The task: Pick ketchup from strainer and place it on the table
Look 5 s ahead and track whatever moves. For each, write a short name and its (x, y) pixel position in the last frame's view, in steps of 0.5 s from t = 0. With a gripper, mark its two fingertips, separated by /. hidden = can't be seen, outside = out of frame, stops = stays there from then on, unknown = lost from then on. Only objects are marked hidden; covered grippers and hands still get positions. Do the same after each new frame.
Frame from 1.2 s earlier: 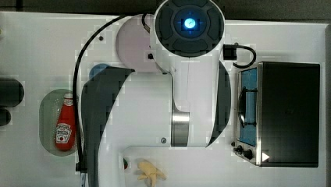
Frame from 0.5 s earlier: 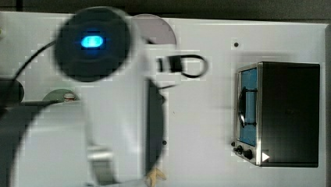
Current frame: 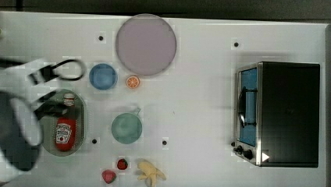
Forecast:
red ketchup bottle: (66, 123) (66, 123) (66, 123) (66, 123) (66, 123) (66, 123) (58, 108) (50, 91) hidden hidden hidden
gripper: (71, 113)/(38, 106) (43, 134)/(12, 133) (61, 133)/(36, 132) (71, 140)/(47, 139) (75, 134)/(53, 132) (73, 133)/(58, 131) (71, 138)/(55, 136) (43, 110)/(22, 106) (97, 81)/(77, 75) (189, 75)/(172, 67) (219, 101)/(205, 92)

